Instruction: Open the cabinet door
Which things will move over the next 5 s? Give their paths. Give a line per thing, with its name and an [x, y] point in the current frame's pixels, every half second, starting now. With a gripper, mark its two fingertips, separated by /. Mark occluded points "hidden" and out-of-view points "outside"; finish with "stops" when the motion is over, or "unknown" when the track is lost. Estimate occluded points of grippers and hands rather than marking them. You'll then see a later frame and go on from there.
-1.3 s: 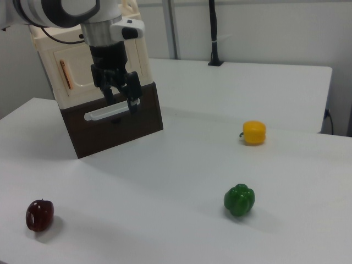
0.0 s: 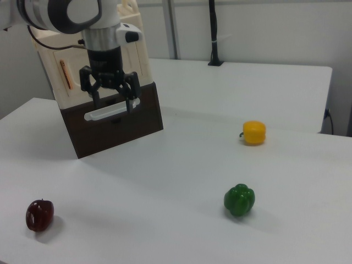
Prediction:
cream cabinet door with orange handle: [100, 64] [100, 64] [100, 64] [100, 64] [100, 64] [101, 65] [104, 66] [118, 68] [131, 70] [137, 69] [143, 68]
gripper: [130, 111]/[100, 107] [114, 93]/[87, 94] [91, 81]/[67, 85] [75, 82]/[62, 85] [71, 82]/[66, 83] [71, 82]/[66, 83] [77, 88]/[72, 89] [108, 97]/[102, 98] [151, 112]/[122, 109] [139, 113]/[114, 104] [137, 116]/[111, 109]

